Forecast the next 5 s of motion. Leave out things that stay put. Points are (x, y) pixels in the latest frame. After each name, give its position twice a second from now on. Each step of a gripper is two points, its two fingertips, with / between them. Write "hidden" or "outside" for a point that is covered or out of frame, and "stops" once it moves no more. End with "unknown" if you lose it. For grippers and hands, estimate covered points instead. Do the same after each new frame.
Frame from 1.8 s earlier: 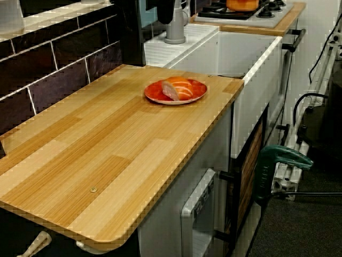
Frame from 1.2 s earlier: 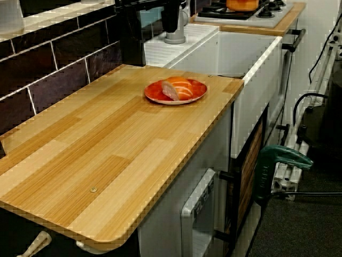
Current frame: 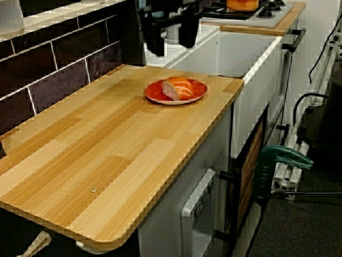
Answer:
toy salmon sushi: (177, 89) (177, 89) (177, 89) (178, 88) (179, 85) (173, 78) (139, 48) (132, 70) (125, 93) (122, 113) (127, 124)
black robot gripper: (160, 55)/(188, 47) (163, 66)/(190, 58) (166, 77)/(192, 69) (168, 84)/(193, 77) (169, 90)/(193, 83) (164, 89)/(186, 82) (129, 60)/(156, 53) (120, 83)/(149, 77) (112, 107)/(142, 100) (108, 127)/(140, 121) (114, 129)/(149, 123)

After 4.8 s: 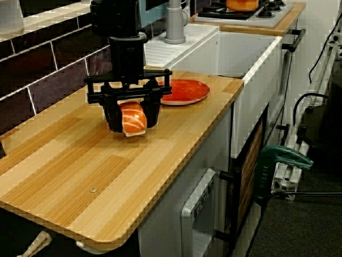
toy salmon sushi: (132, 118) (119, 132) (110, 141) (109, 141) (109, 141) (111, 141) (122, 136) (138, 122) (165, 85) stops
black robot gripper: (118, 132)/(150, 127) (109, 125)/(148, 118) (100, 120)/(143, 113) (92, 119)/(136, 112) (90, 128)/(133, 122) (92, 138)/(133, 134) (102, 139)/(140, 134) (118, 124)/(150, 120) (149, 84)/(178, 86) (150, 83)/(179, 87) (151, 82)/(180, 88)

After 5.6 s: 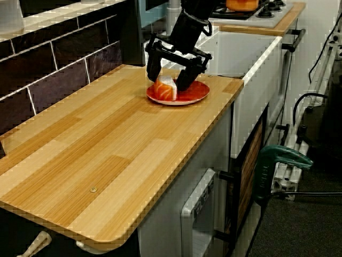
black robot gripper: (152, 81)/(181, 90) (154, 72)/(184, 80) (158, 67)/(189, 74) (166, 66)/(198, 72) (169, 70)/(201, 75) (171, 76)/(203, 81) (173, 82)/(205, 86) (172, 77)/(204, 81) (171, 72)/(203, 76) (170, 72)/(202, 76) (168, 75)/(200, 78)

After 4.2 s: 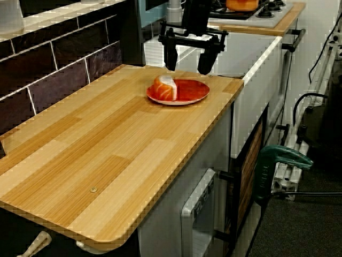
black robot gripper: (171, 70)/(203, 74) (169, 73)/(201, 77) (168, 76)/(200, 80) (167, 79)/(199, 83) (171, 82)/(202, 86) (174, 83)/(205, 86) (174, 83)/(206, 86) (173, 83)/(206, 86) (172, 83)/(205, 86) (170, 83)/(203, 87) (168, 83)/(200, 88)

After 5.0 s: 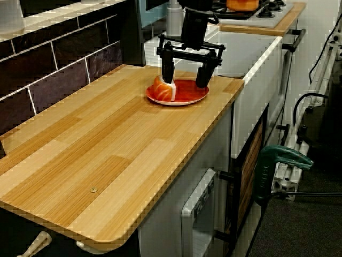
black robot gripper: (168, 83)/(200, 88) (178, 88)/(210, 93) (189, 93)/(220, 98) (187, 88)/(218, 93) (176, 77)/(208, 80) (166, 68)/(200, 71) (163, 71)/(196, 73) (159, 73)/(193, 75) (157, 76)/(190, 78) (156, 80)/(188, 81) (154, 83)/(186, 85)

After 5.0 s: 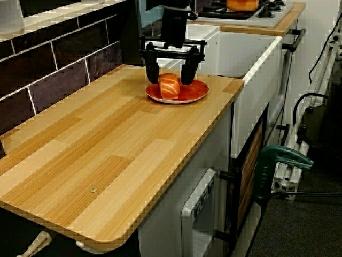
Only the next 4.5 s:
toy salmon sushi: (169, 86) (169, 86) (169, 86) (161, 81) (141, 77) (115, 84) (114, 102) (113, 117) (113, 125) (112, 133)
black robot gripper: (154, 83)/(186, 85) (155, 87)/(184, 88) (155, 91)/(182, 91) (148, 88)/(174, 87) (127, 86)/(155, 84) (100, 95)/(131, 92) (98, 113)/(131, 109) (97, 128)/(129, 123) (94, 130)/(125, 124) (91, 131)/(121, 125)

